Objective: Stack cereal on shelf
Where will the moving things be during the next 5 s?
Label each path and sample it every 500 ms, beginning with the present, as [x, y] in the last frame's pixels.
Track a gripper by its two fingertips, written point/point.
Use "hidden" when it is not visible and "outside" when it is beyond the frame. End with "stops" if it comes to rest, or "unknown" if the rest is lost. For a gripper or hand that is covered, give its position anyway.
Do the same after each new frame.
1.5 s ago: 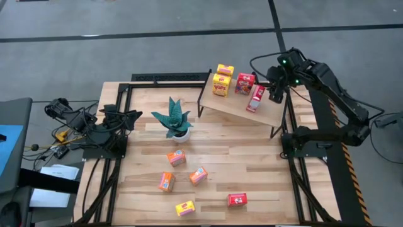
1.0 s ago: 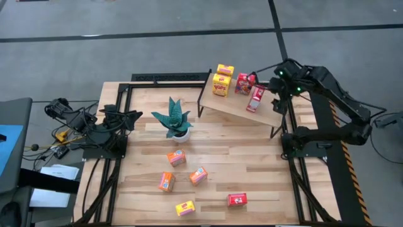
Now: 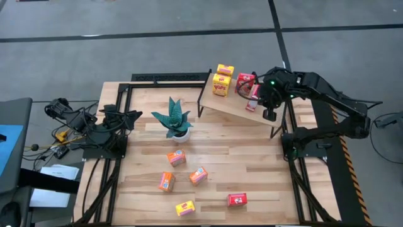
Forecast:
robot's right gripper: [257, 104]/[257, 102] [250, 100]/[250, 99] [246, 92]/[246, 92] [245, 101]/[246, 100] [247, 105]/[247, 105] [246, 102]/[246, 102] [242, 101]/[242, 100] [240, 100]/[240, 99] [248, 107]/[248, 106] [246, 100]/[247, 100] [244, 98]/[244, 97]

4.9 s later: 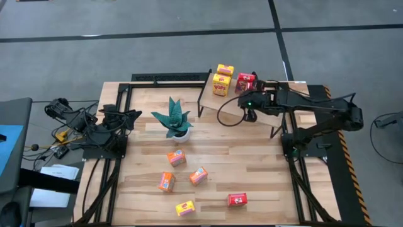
red cereal box: [254, 93] [253, 92] [253, 92] [251, 92] [245, 91] stops
robot's left gripper: [136, 110]/[142, 111] [136, 110]/[141, 111] [135, 108]/[141, 110] [135, 109]/[141, 110] [135, 109]/[141, 110] [135, 109]/[141, 110] [135, 108]/[140, 109] [135, 108]/[140, 109] [135, 109]/[141, 111] [136, 110]/[141, 111] [143, 119]/[147, 121]
robot's right gripper: [245, 97]/[245, 96] [259, 102]/[260, 101] [268, 97]/[268, 97] [259, 94]/[259, 94] [253, 95]/[253, 95] [253, 93]/[253, 93] [254, 94]/[254, 94] [251, 93]/[252, 92] [255, 97]/[255, 97] [253, 155]/[252, 145] [234, 163]/[230, 149]

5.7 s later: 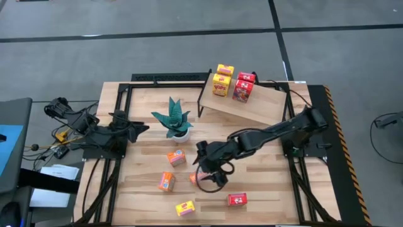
orange cereal box: [198, 176] [198, 176] [198, 176] [198, 176] [206, 167] [236, 128] [256, 101] [261, 94] [263, 91] stops
robot's right gripper: [201, 180]/[193, 164] [201, 182]/[195, 168] [203, 181]/[197, 168] [203, 180]/[198, 170] [207, 175]/[204, 168] [233, 129]/[233, 121] [268, 99]/[272, 92] [269, 95]/[272, 89] [264, 93]/[266, 87] [266, 91]/[269, 85] [266, 93]/[270, 84]

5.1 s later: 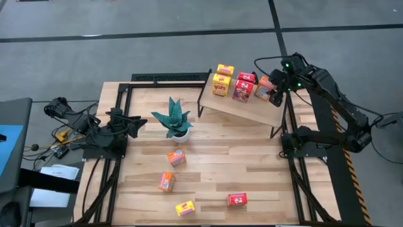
robot's right gripper: [266, 93]/[270, 83] [273, 86]/[278, 76] [275, 72]/[275, 72] [265, 74]/[266, 74] [264, 77]/[265, 76] [272, 69]/[272, 69] [277, 95]/[277, 95] [273, 97]/[273, 97] [269, 98]/[269, 97] [268, 96]/[269, 96] [271, 93]/[271, 93]

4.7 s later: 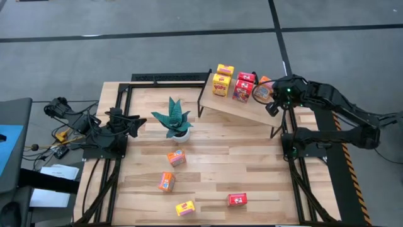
robot's left gripper: [141, 116]/[146, 119] [141, 116]/[146, 119] [141, 116]/[146, 119] [140, 116]/[146, 119] [141, 119]/[147, 122] [142, 122]/[147, 125] [142, 123]/[147, 127] stops
robot's right gripper: [269, 95]/[270, 94] [272, 91]/[273, 91] [271, 92]/[272, 91] [274, 90]/[274, 89] [258, 104]/[258, 103] [214, 138]/[213, 125] [186, 156]/[182, 141] [177, 164]/[173, 150] [177, 163]/[173, 150] [177, 160]/[174, 147] [177, 160]/[174, 146]

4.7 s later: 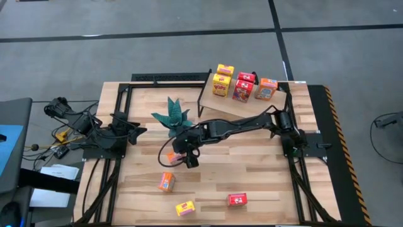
orange cereal box: [176, 157] [176, 157] [176, 156] [176, 157] [177, 158] [183, 159] [220, 140] [235, 126] [250, 113] [264, 99] [264, 98]
robot's right gripper: [177, 160]/[174, 147] [179, 160]/[176, 147] [179, 158]/[176, 146] [181, 160]/[178, 149] [181, 161]/[178, 152] [187, 159]/[185, 154] [224, 140]/[223, 134] [263, 113]/[265, 108] [269, 105]/[271, 100] [266, 101]/[268, 97] [266, 100]/[268, 95]

